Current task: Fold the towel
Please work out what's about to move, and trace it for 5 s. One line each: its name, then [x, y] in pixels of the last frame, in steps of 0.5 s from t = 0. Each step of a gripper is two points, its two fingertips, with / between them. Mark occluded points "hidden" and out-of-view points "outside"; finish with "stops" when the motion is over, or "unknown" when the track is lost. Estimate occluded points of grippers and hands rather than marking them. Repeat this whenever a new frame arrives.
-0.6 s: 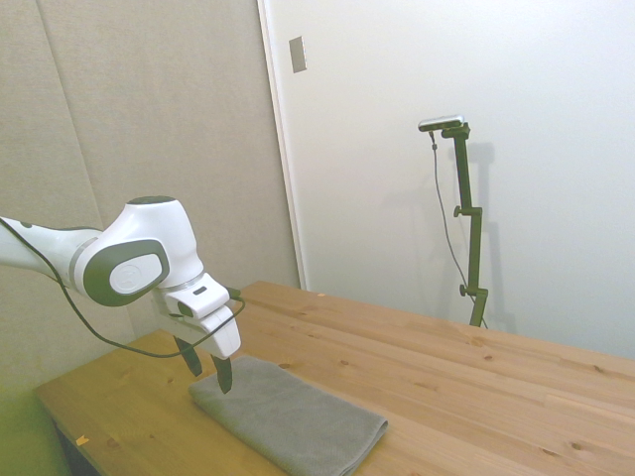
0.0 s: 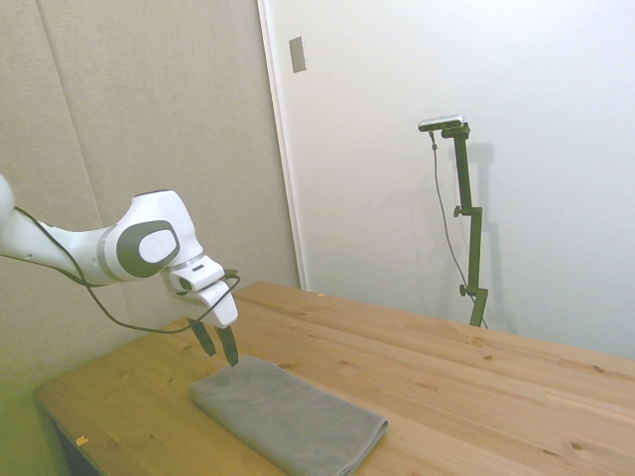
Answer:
gray towel: [290, 416] [290, 416] [290, 416] [290, 416] [290, 416] [290, 416] [290, 416] [290, 416] [290, 412] [287, 402] [290, 401]
gripper: [233, 362]/[212, 353] [218, 355]/[202, 355] [216, 365]/[203, 370] [223, 368]/[210, 375] [232, 370]/[219, 378] [235, 370]/[223, 380] [234, 376]/[224, 384] [231, 383]/[226, 387] [233, 374]/[233, 374] [234, 350]/[234, 350] [248, 349]/[247, 349]

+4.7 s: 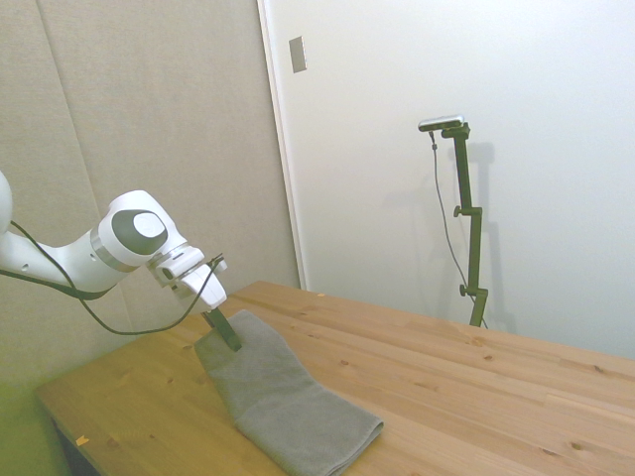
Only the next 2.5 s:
gray towel: [286, 399] [294, 402] [301, 406] [308, 410] [312, 418] [316, 426]
gripper: [236, 347]/[236, 347] [263, 353]/[263, 353] [273, 364]/[273, 364] [296, 384]/[296, 383] [315, 404]/[315, 403] [305, 392]/[297, 384]

